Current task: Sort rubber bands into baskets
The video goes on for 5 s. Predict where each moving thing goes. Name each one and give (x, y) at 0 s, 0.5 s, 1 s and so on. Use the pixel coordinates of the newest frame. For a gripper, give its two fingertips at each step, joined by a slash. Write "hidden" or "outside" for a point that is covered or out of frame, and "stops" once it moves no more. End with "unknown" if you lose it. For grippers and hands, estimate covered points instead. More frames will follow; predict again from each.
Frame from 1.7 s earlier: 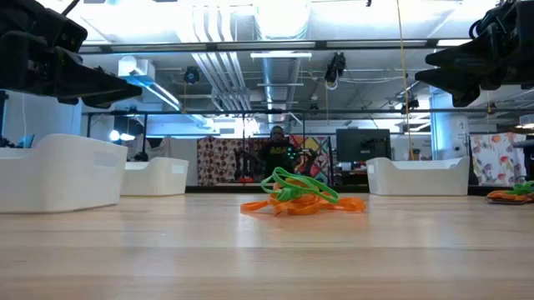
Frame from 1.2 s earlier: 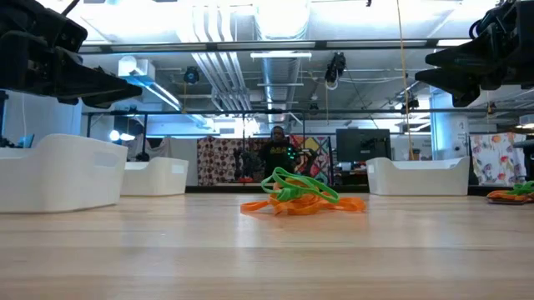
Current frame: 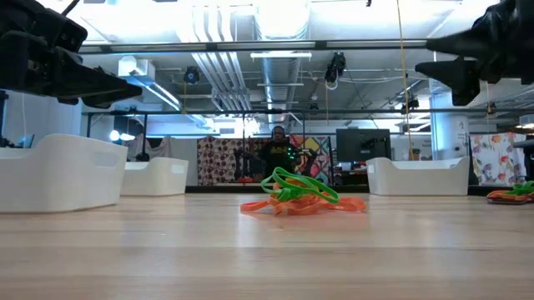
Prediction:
orange rubber band: (346, 204) (346, 204) (346, 204) (349, 204) (357, 183) (366, 155) (385, 145) (406, 153) hidden hidden hidden
robot's left gripper: (140, 93)/(126, 88) (140, 92)/(126, 88) (140, 92)/(126, 88) (142, 83)/(128, 79) (144, 64)/(133, 40) (147, 66)/(137, 41) (165, 66)/(161, 51) (171, 67)/(170, 63) (169, 49)/(168, 44) (160, 52)/(159, 47) (159, 58)/(158, 54)
robot's right gripper: (421, 64)/(413, 80) (409, 103)/(398, 111) (353, 164)/(349, 170) (354, 210)/(351, 207) (374, 202)/(374, 202) (383, 176)/(383, 176) (388, 127)/(388, 127) (403, 165)/(403, 165) (398, 174)/(408, 171) (353, 117)/(366, 122) (353, 153)/(355, 157)

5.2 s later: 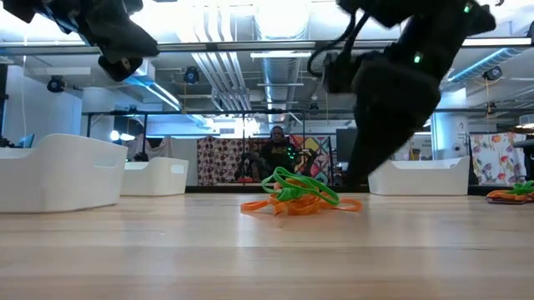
orange rubber band: (339, 204) (345, 202) (365, 188) (386, 175) (402, 164) hidden hidden hidden hidden hidden hidden
orange rubber band: (295, 191) (295, 191) (295, 191) (295, 191) (295, 191) (295, 191) (295, 191) (295, 191) (295, 191) (300, 192) (341, 146)
robot's left gripper: (155, 50)/(154, 45) (151, 25)/(149, 20) (152, 18)/(150, 12) outside outside outside (147, 0)/outside outside outside stops
robot's right gripper: (349, 189)/(351, 188) (360, 200)/(360, 200) (400, 136)/(400, 136) (412, 139)/(412, 139) (404, 171)/(405, 171) (388, 158)/(402, 156) (340, 110)/(346, 119) (317, 168)/(321, 170) (308, 195)/(310, 195) (312, 193)/(312, 193) (347, 135)/(347, 135)

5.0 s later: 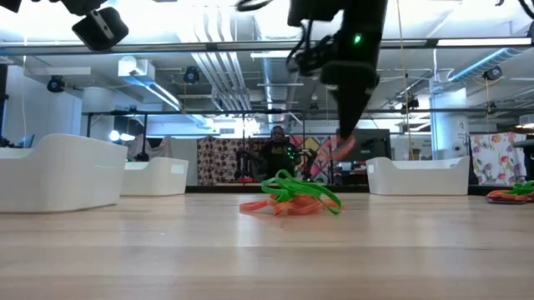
orange rubber band: (341, 146) (400, 135) (405, 165) hidden hidden hidden hidden hidden hidden hidden hidden
orange rubber band: (320, 203) (320, 203) (320, 203) (320, 203) (320, 203) (320, 203) (320, 203) (319, 203) (327, 172) (373, 135) (401, 154)
robot's right gripper: (347, 135)/(347, 135) (414, 128)/(414, 128) (412, 165)/(412, 165) (409, 175)/(419, 173) (371, 129)/(380, 128) (329, 156)/(337, 158) (326, 195)/(332, 194) (328, 219)/(330, 219) (331, 166)/(331, 166) (385, 121)/(385, 121) (408, 152)/(408, 152)

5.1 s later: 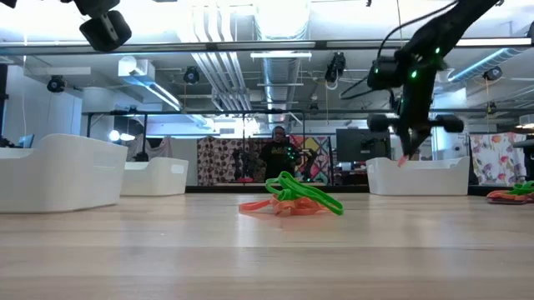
orange rubber band: (506, 196) (506, 196) (506, 196) (506, 196) (506, 196) (506, 196) (493, 193) (436, 166) (413, 143) (428, 115) (438, 56)
orange rubber band: (526, 197) (526, 197) (526, 197) (526, 197) (526, 197) (526, 197) (522, 197) (480, 196) (443, 194) (428, 194) (434, 199)
green rubber band: (522, 188) (522, 188) (522, 188) (522, 188) (521, 187) hidden (465, 194) (443, 195) (431, 195) stops
dark purple rubber bands: (513, 201) (513, 201) (513, 201) (513, 201) (513, 201) (513, 201) (510, 200) (474, 192) (447, 186) (447, 187) (480, 207)
robot's right gripper: (407, 159)/(407, 159) (398, 176)/(406, 177) (406, 142)/(416, 142) (474, 163)/(489, 161) (494, 196)/(505, 194) (493, 202)/(502, 201) (485, 200)/(485, 200) (399, 145)/(400, 145) (393, 116)/(393, 116) (427, 94)/(427, 94) (429, 42)/(429, 42)

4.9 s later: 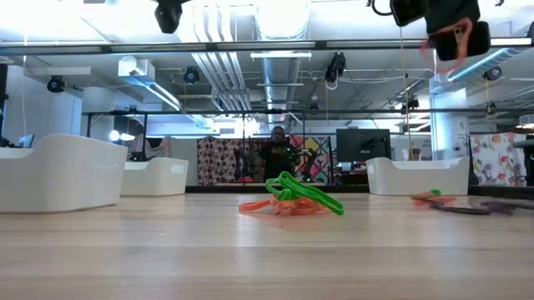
orange rubber band: (446, 46) (406, 96) (401, 148) hidden hidden hidden hidden hidden hidden hidden hidden
orange rubber band: (433, 199) (436, 198) (436, 198) (436, 198) (436, 198) (436, 198) (436, 198) (427, 198) (438, 182) hidden hidden
robot's right gripper: (431, 34)/(431, 34) (395, 85)/(395, 85) (395, 140)/(395, 141) (393, 176)/(396, 176) (382, 132)/(394, 134) (421, 121)/(435, 127) (444, 177)/(462, 177) (439, 207)/(448, 206) (435, 176)/(435, 176) (420, 148)/(420, 148) (427, 169)/(427, 169)

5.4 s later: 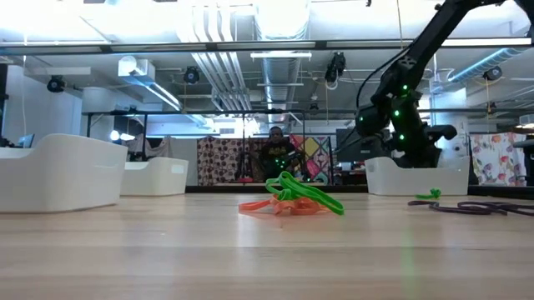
orange rubber band: (304, 206) (304, 206) (304, 206) (304, 206) (304, 206) (323, 194) (354, 165) (388, 143) (419, 156) hidden hidden
bunch of orange rubber bands: (278, 205) (278, 205) (278, 205) (278, 205) (278, 205) (282, 204) (288, 203) stops
bunch of green rubber bands: (304, 193) (304, 193) (304, 193) (304, 193) (304, 193) (312, 192) (323, 192) stops
robot's right gripper: (433, 180)/(433, 180) (416, 160)/(426, 154) (384, 114)/(394, 117) (345, 160)/(364, 169) (333, 207)/(347, 208) (333, 212)/(334, 212) (363, 147)/(363, 147) (397, 119)/(397, 119) (429, 156)/(429, 156) (432, 174)/(437, 170) (390, 141)/(399, 137)

